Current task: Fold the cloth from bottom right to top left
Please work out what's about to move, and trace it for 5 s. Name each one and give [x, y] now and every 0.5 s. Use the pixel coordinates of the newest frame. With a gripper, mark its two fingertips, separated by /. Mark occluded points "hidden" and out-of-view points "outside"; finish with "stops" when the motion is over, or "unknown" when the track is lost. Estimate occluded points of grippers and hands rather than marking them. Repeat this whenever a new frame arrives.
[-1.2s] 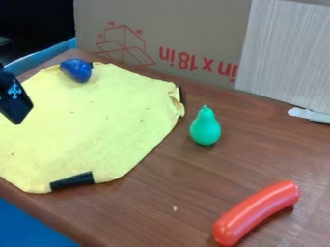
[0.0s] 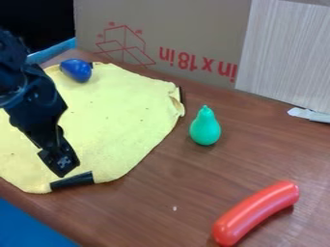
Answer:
yellow cloth: [84, 124] [84, 124] [84, 124] [84, 124] [84, 125] [82, 122] [80, 114] [80, 108] [81, 99] [80, 92] [79, 84]
black robot gripper: [69, 172]/[56, 152] [70, 182]/[58, 163] [70, 190]/[59, 172] [69, 197]/[61, 179] [65, 199]/[61, 186] [57, 172]/[56, 164] [49, 127]/[48, 121] [53, 102]/[53, 96] [57, 72]/[57, 67] [65, 60]/[63, 55] [73, 47]/[70, 44]

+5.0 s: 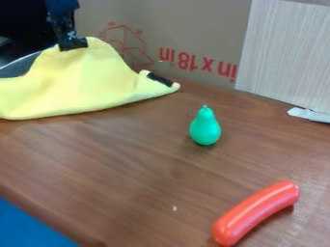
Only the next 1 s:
black robot gripper: [73, 47]/[70, 44] [75, 42]/[70, 39] [76, 42]/[62, 37]

